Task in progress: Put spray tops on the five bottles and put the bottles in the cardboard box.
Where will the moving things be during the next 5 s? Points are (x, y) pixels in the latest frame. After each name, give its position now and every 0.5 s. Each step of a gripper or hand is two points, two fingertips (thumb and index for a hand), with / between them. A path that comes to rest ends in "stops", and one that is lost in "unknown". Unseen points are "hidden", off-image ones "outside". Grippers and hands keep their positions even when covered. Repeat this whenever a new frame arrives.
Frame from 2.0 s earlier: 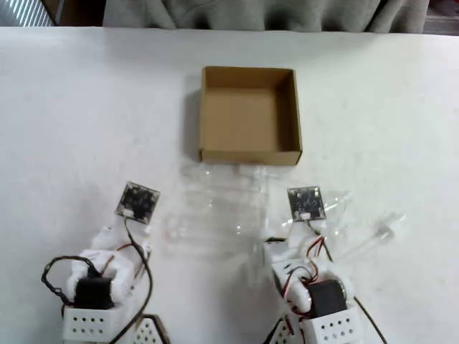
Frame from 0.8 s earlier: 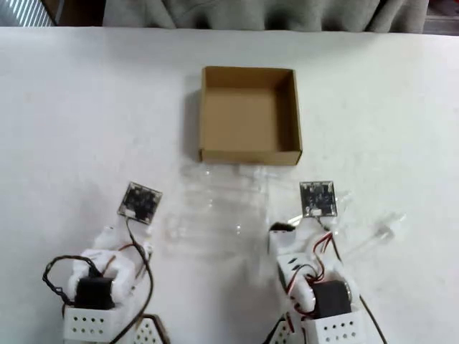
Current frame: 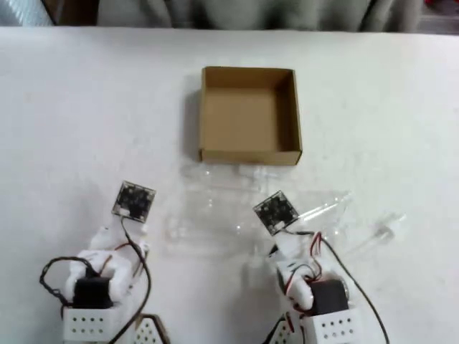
left gripper: (120, 239)/(129, 241) (120, 239)/(129, 241) (120, 239)/(129, 241) (132, 217)/(145, 222) (143, 196)/(161, 203) (151, 179)/(175, 189) (147, 181)/(180, 191) (144, 182)/(185, 193) (145, 186)/(191, 202) (170, 204)/(197, 242) (199, 214)/(207, 266)
right gripper: (275, 247)/(282, 243) (275, 247)/(282, 243) (275, 247)/(282, 243) (275, 247)/(282, 243) (275, 247)/(282, 243) (276, 245)/(284, 241) (285, 236)/(292, 234) (294, 228)/(301, 226) (304, 221)/(311, 219) (312, 220)/(319, 219) (313, 220)/(320, 219)

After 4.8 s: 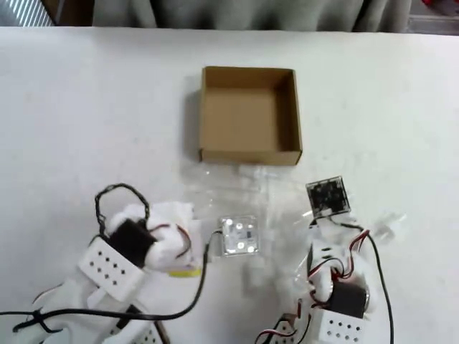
clear plastic bottle: (212, 231) (212, 231) (212, 231) (212, 231) (212, 231) (212, 231) (213, 231) (209, 231) (197, 233) (189, 232) (187, 229)
left gripper: (189, 219)/(200, 271) (214, 208)/(217, 258) (220, 209)/(224, 258) (224, 209)/(228, 258) (225, 210)/(226, 257) (228, 212)/(224, 263) (229, 215)/(223, 265) (221, 214)/(223, 256) (197, 208)/(218, 250) (185, 208)/(218, 245) (181, 204)/(217, 239)
right gripper: (313, 221)/(321, 219) (311, 220)/(318, 219) (311, 220)/(318, 219) (311, 220)/(318, 219) (313, 220)/(320, 219) (316, 220)/(323, 219) (316, 220)/(323, 219) (330, 220)/(337, 219) (364, 219)/(372, 219) (400, 210)/(415, 222) (409, 211)/(427, 234)

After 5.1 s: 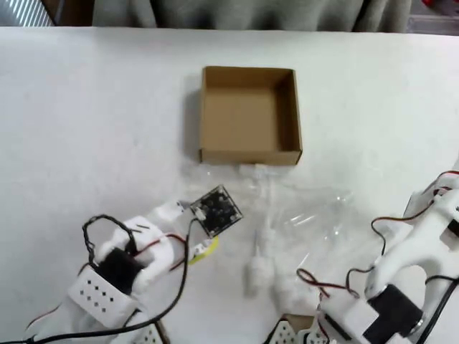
clear plastic bottle: (186, 228) (186, 228) (186, 228) (186, 228) (186, 229) (186, 224) (185, 210) (184, 197) (177, 193) stops
white spray top: (382, 232) (382, 232) (382, 232) (382, 232) hidden hidden hidden (307, 93) (248, 77) (227, 77) (209, 80)
left gripper: (181, 203)/(217, 238) (181, 203)/(217, 238) (181, 203)/(217, 238) (181, 203)/(217, 238) (181, 204)/(217, 239) (181, 199)/(220, 229) (181, 184)/(217, 210) (181, 170)/(214, 191) (171, 168)/(207, 183) stops
right gripper: (409, 211)/(427, 236) (398, 212)/(418, 236) (387, 212)/(409, 235) (382, 216)/(403, 239) (381, 223)/(391, 234) (403, 185)/(415, 196) (349, 128)/(369, 135) (295, 72)/(323, 73) (233, 54)/(271, 48) (212, 57)/(246, 50) (193, 61)/(225, 53)

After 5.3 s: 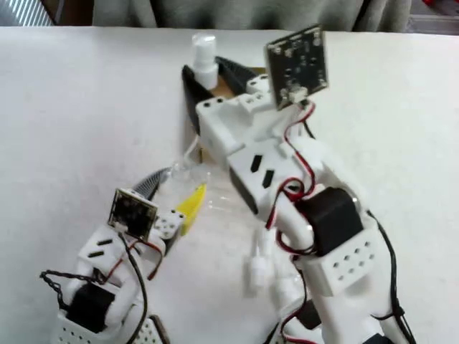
clear plastic bottle: (176, 192) (176, 192) (176, 192) (176, 192) (176, 192) (176, 192) (176, 192) (176, 192) (176, 192) (176, 191) (175, 178)
white spray top: (202, 83) (196, 100) (190, 117) (185, 136) (184, 159) (186, 157) (186, 157) (186, 157) (186, 157) (186, 158) (185, 152)
left gripper: (171, 168)/(205, 183) (171, 168)/(205, 184) (171, 168)/(205, 184) (171, 168)/(205, 184) (171, 168)/(205, 185) (171, 168)/(205, 183) (171, 168)/(205, 183) (170, 168)/(205, 182) (169, 168)/(205, 182) (169, 166)/(205, 181) (166, 150)/(206, 164)
right gripper: (186, 65)/(217, 57) (180, 86)/(209, 78) (174, 106)/(201, 98) (169, 130)/(195, 120) (170, 157)/(197, 144) (186, 144)/(212, 129) (226, 111)/(234, 110) (218, 117)/(225, 115) (208, 120)/(215, 118) (213, 117)/(220, 115) (288, 139)/(294, 137)

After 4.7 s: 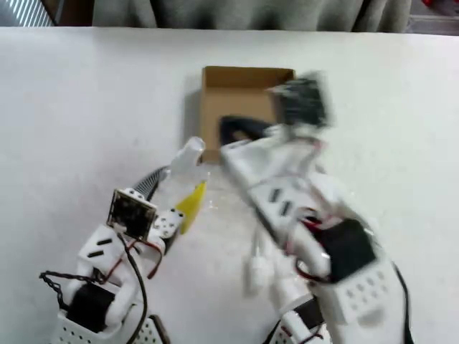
clear plastic bottle: (176, 190) (174, 171) (162, 161) (174, 102) (199, 70) (195, 74) (182, 71) (177, 71) (172, 70) stops
white spray top: (187, 159) (183, 147) (158, 146) (179, 75) (204, 33) (198, 40) (183, 37) (176, 37) (171, 37) stops
left gripper: (169, 166)/(206, 180) (164, 139)/(206, 153) (156, 125)/(198, 138) (160, 70)/(214, 82) (189, 42)/(237, 48) (184, 47)/(227, 51) (169, 45)/(212, 47) (163, 46)/(205, 47) (158, 46)/(199, 47) stops
right gripper: (223, 119)/(230, 117) (331, 152)/(337, 150) (310, 198)/(316, 196) (302, 209)/(308, 207) (297, 209)/(304, 207) (300, 206)/(306, 203) (315, 178)/(322, 175) (305, 141)/(317, 139) (292, 116)/(309, 114) (290, 125)/(312, 122) (290, 134)/(304, 132)

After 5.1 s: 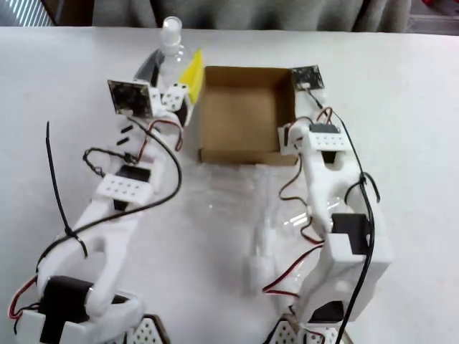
cardboard box: (250, 115) (230, 117) (227, 129) (226, 136) (227, 139) stops
clear plastic bottle: (173, 72) (173, 72) (173, 72) (173, 72) (175, 73) (181, 73) (183, 73) (184, 75) (185, 76) (186, 82) (189, 86)
white spray top: (171, 39) (171, 39) (171, 39) (171, 39) (174, 40) (181, 43) (182, 44) (183, 45) (185, 47) (186, 53) (191, 58)
clear plastic bottle: (221, 178) (219, 182) (217, 194) (216, 203) stops
clear plastic bottle: (224, 203) (223, 209) (220, 220) (217, 228) stops
white spray top: (263, 173) (262, 176) (261, 186) (259, 193) (259, 197) stops
white spray top: (266, 228) (265, 231) (265, 243) (265, 251) (265, 254) stops
white spray top: (257, 264) (255, 265) (252, 272) (250, 277) stops
left gripper: (160, 49)/(200, 49) (160, 49)/(200, 49) (160, 49)/(200, 49) (160, 49)/(200, 49) (162, 50)/(202, 50) (170, 51)/(205, 53) (171, 52)/(205, 53) (172, 54)/(206, 55) (173, 57)/(207, 57) (175, 63)/(209, 63) (179, 68)/(212, 69)
right gripper: (290, 136)/(302, 135) (271, 139)/(279, 138) (268, 148)/(276, 146) (267, 156)/(275, 153) (268, 154)/(282, 151) (295, 156)/(313, 154) (320, 198)/(334, 199) (325, 214)/(336, 216) (324, 222)/(334, 223) stops
human hand: outside outside outside outside outside (129, 343)/(153, 334) (138, 343)/(153, 333) outside outside (147, 343)/(171, 342) (151, 343)/(170, 335)

